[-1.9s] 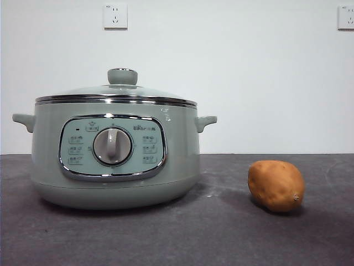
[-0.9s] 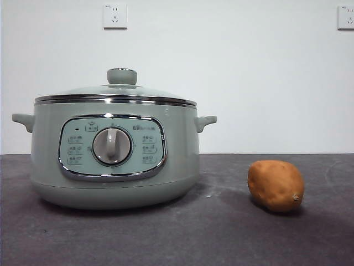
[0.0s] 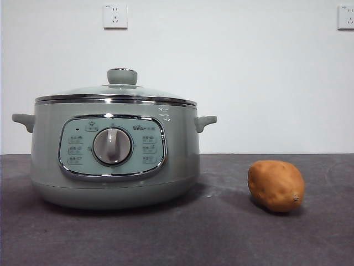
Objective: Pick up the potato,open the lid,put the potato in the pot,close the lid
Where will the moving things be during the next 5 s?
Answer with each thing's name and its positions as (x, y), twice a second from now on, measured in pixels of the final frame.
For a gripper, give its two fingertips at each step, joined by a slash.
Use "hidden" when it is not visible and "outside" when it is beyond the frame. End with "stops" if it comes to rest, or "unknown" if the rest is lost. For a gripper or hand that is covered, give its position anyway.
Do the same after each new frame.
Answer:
orange-brown potato: (276, 186) (276, 186) (276, 186) (276, 186) (277, 183) (294, 147) (323, 100) (325, 101) (323, 100) (290, 85) (227, 66)
glass pot lid with knob: (117, 91) (117, 91) (117, 91) (117, 91) (117, 91) (117, 91) (117, 91) (117, 91) (116, 86) (103, 31) (96, 1)
left gripper: outside outside outside outside outside outside (72, 41)/(106, 15) (106, 82)/(142, 73) (111, 77)/(137, 75) outside outside
right gripper: outside outside (249, 5)/(304, 13) (243, 125)/(301, 132) (249, 182)/(297, 174) (266, 145)/(314, 136) (293, 99)/(344, 88) (295, 100)/(346, 89) (293, 99)/(343, 88) (263, 82)/(314, 79) (205, 60)/(250, 66)

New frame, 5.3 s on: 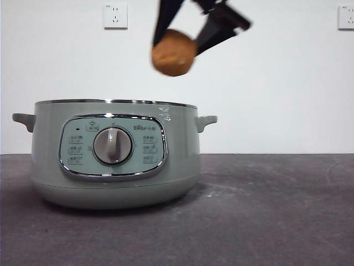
glass pot lid with knob: hidden hidden hidden hidden (84, 30) (112, 75) (117, 83) (119, 91) stops
left gripper: outside outside outside outside outside (112, 50)/(138, 55) (114, 62)/(141, 65) (113, 75)/(140, 75) (112, 73)/(142, 69) outside outside
right gripper: (155, 45)/(194, 55) (115, 102)/(152, 106) (110, 119)/(150, 124) (118, 54)/(162, 66) outside outside outside outside outside outside outside

